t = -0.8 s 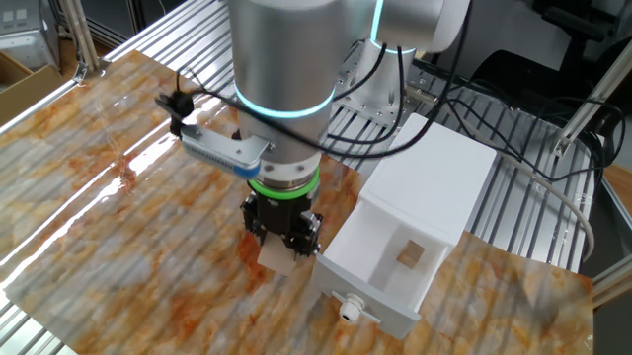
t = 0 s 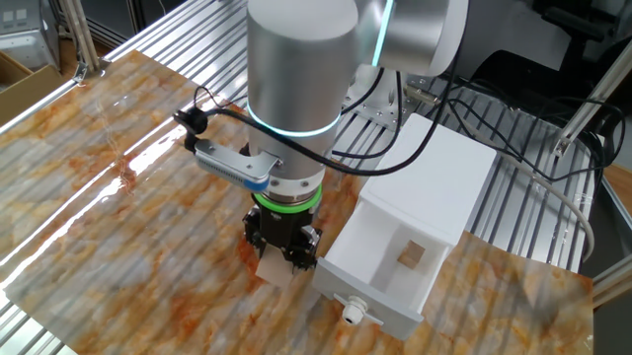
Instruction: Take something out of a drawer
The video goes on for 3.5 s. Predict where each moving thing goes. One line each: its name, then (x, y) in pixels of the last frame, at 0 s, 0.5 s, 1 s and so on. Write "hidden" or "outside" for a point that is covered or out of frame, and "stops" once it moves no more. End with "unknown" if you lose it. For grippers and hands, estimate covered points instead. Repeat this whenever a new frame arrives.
wooden block: (276, 267) (275, 271) (275, 272) (274, 276) (272, 277) (270, 279) (268, 285) (265, 290)

